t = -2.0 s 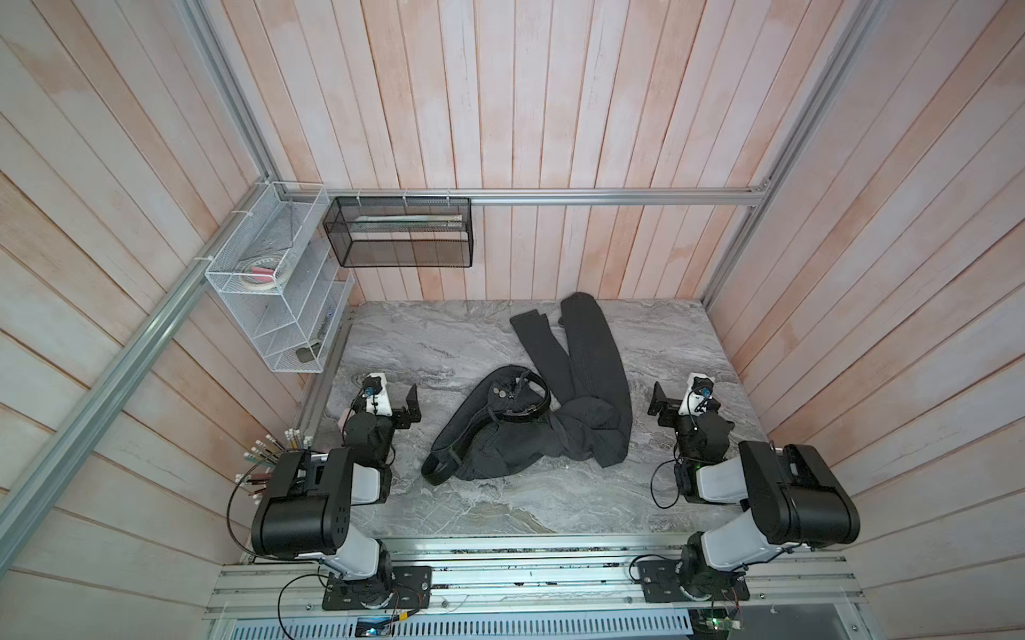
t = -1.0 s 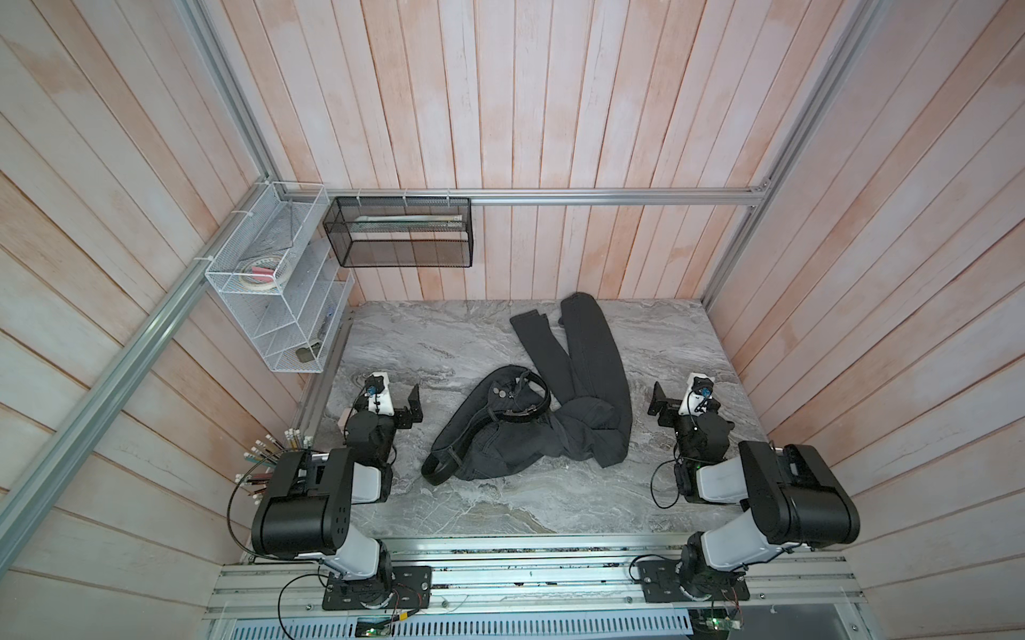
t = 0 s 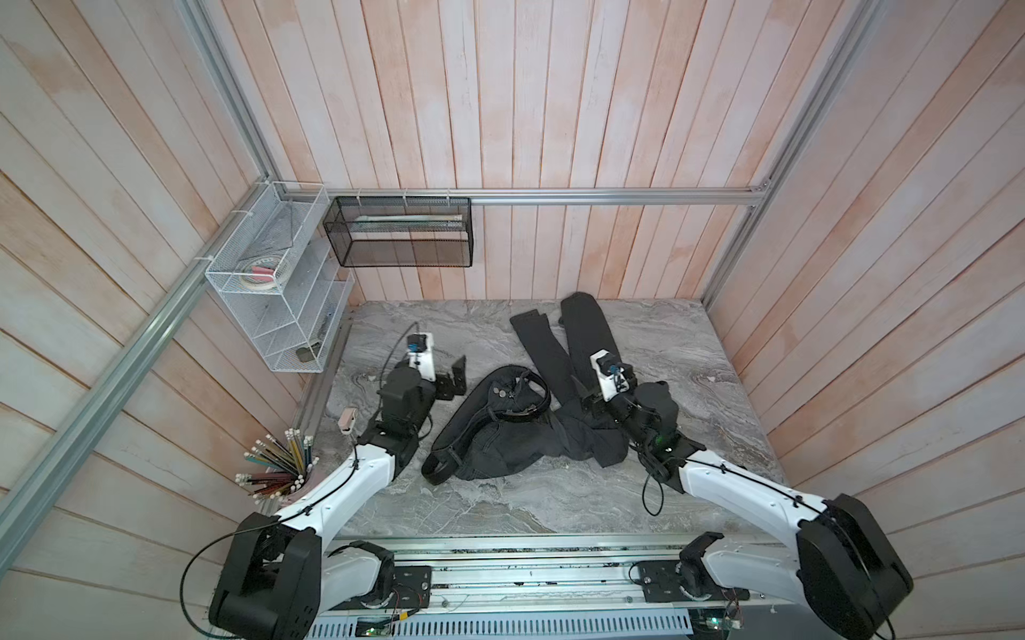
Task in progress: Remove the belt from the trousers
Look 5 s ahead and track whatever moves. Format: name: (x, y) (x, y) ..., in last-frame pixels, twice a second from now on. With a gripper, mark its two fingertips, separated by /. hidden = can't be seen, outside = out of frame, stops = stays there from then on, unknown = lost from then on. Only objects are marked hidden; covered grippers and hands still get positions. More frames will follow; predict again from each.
dark grey trousers: (553, 405) (553, 405) (555, 405) (556, 405) (556, 406) (554, 405) (552, 406) (552, 406) (582, 385) (576, 389) (570, 392)
black belt: (489, 416) (489, 416) (491, 421) (490, 422) (490, 421) (492, 418) (495, 428) (511, 404) (569, 348) (564, 357) (561, 354)
robot's left gripper: (425, 357)/(464, 359) (482, 408)/(506, 438) (504, 412)/(511, 424) (522, 406)/(523, 409) (524, 412)/(526, 414) (527, 408)/(528, 411) (522, 413)/(523, 416) (497, 341)/(521, 365) (539, 363)/(563, 380) (536, 348)/(567, 368) (549, 331)/(571, 351)
robot's right gripper: (572, 377)/(602, 360) (563, 393)/(587, 376) (588, 412)/(613, 400) (589, 398)/(618, 376) (563, 384)/(575, 354) (556, 397)/(559, 368) (542, 373)/(543, 369) (554, 362)/(560, 356) (626, 328)/(634, 329) (606, 345)/(613, 346) (599, 352)/(606, 353)

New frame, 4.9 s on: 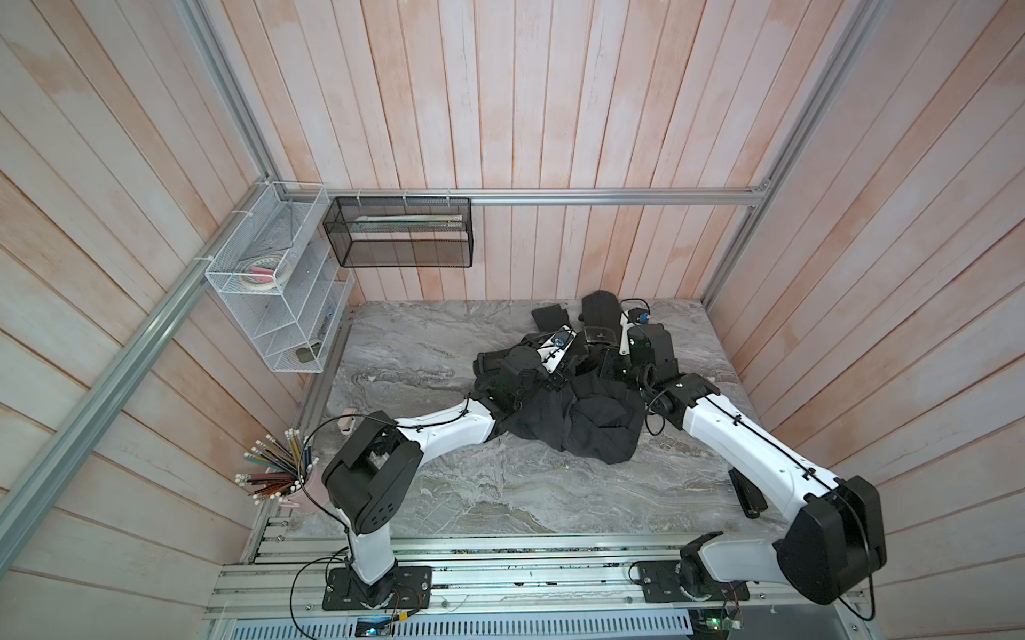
dark grey trousers: (570, 392) (569, 390) (565, 394) (559, 398) (557, 397) (569, 392) (574, 393) (551, 410) stops
black belt: (562, 355) (555, 349) (554, 353) (549, 356) (544, 355) (553, 345) (555, 346) (530, 384) stops
robot's left gripper: (546, 334)/(573, 357) (560, 337)/(561, 338) (554, 342)/(555, 343) (552, 349)/(553, 351) (551, 349)/(552, 350) (562, 335)/(563, 336) (552, 340)/(553, 340) (517, 343)/(535, 358) (537, 345)/(538, 346) stops
robot's right gripper: (600, 352)/(606, 353) (594, 349)/(604, 351) (600, 346)/(621, 342) (577, 350)/(600, 340) (571, 352)/(594, 339) (592, 320)/(600, 317) (586, 334)/(593, 330) (563, 347)/(569, 344) (556, 347)/(566, 342) (546, 338)/(563, 328) (546, 337)/(564, 327)

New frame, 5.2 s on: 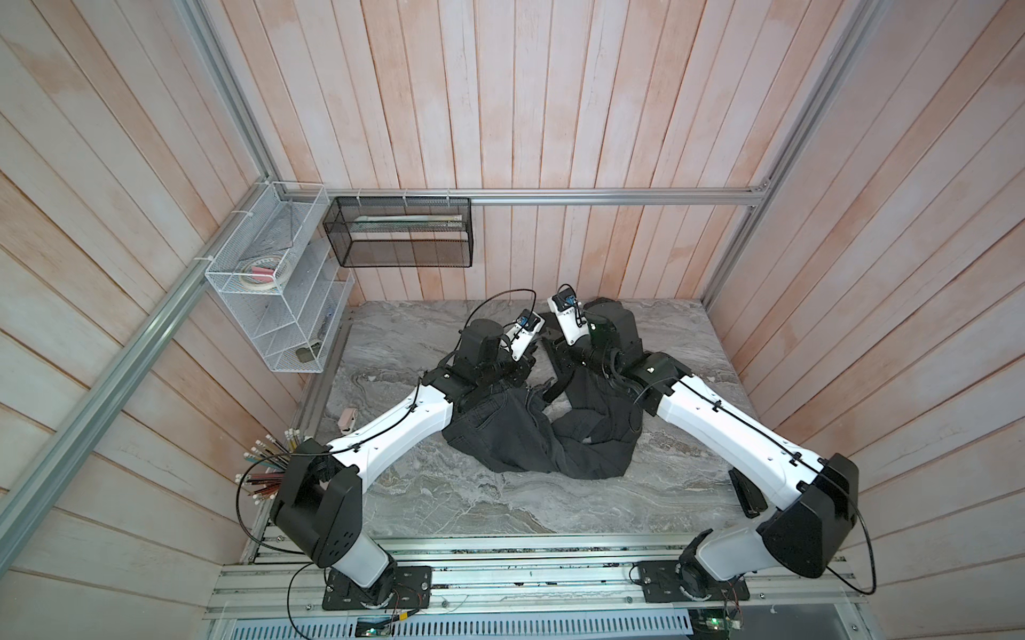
black belt: (528, 378) (527, 379) (524, 381) (520, 382) (508, 379) (509, 378) (511, 371) (522, 349) (532, 349) (531, 365) (535, 371)
robot's left gripper: (534, 347)/(535, 348) (534, 349)/(535, 350) (532, 351)/(533, 352) (531, 351)/(532, 352) (530, 336)/(531, 337) (532, 331)/(533, 332) (533, 329)/(534, 329) (526, 332)/(527, 333) (518, 338)/(533, 351) (536, 321)/(553, 341) (551, 323)/(566, 347)
robot's right gripper: (544, 338)/(560, 328) (540, 344)/(556, 333) (543, 343)/(547, 340) (548, 349)/(552, 346) (558, 358)/(562, 356) (559, 369)/(575, 360) (547, 371)/(559, 365) (577, 317)/(582, 315) (576, 329)/(580, 328) (573, 345)/(577, 343) (574, 354)/(578, 352)

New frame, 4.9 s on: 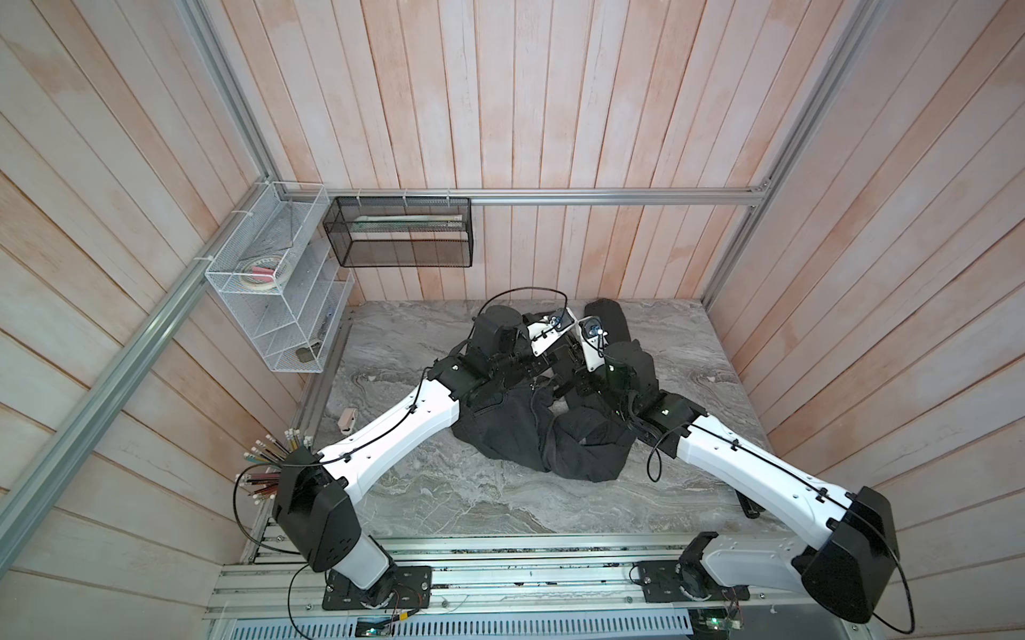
robot's left gripper: (547, 323)/(563, 346) (558, 336)/(560, 339) stops

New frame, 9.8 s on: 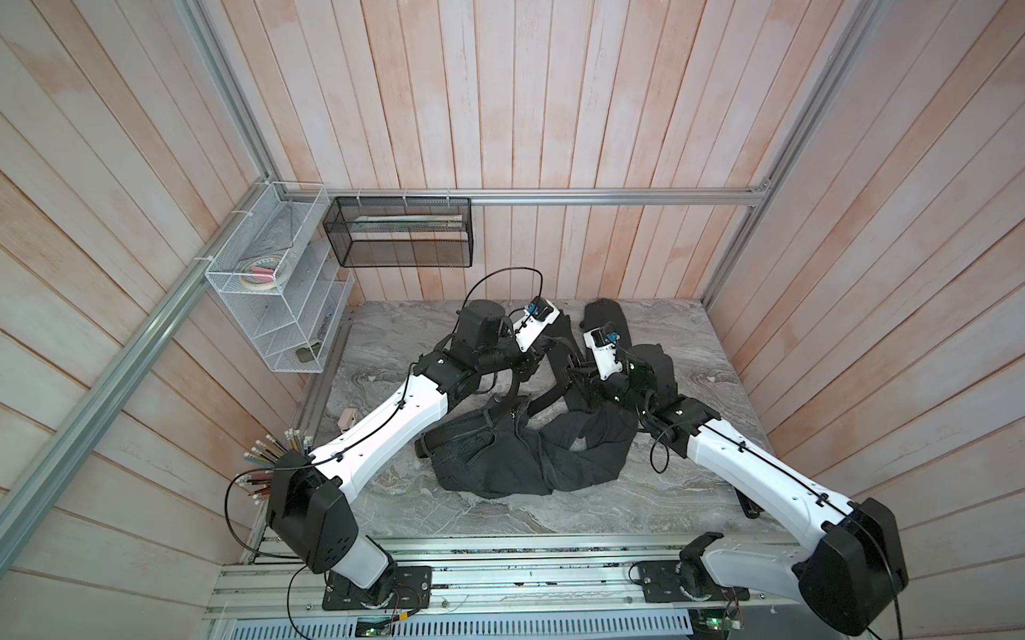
robot's left gripper: (552, 342)/(554, 345) (552, 336)/(554, 338) (553, 332)/(555, 334) (542, 334)/(544, 337) (532, 337)/(549, 356) (549, 322)/(567, 347) (561, 341)/(561, 342) stops
robot's right gripper: (568, 371)/(578, 366) (579, 361)/(595, 353) (561, 373)/(578, 365) (588, 339)/(594, 337) (587, 337)/(594, 334) (584, 353)/(591, 350) (575, 362)/(586, 356) (577, 356)/(598, 347) (574, 350)/(585, 345) stops

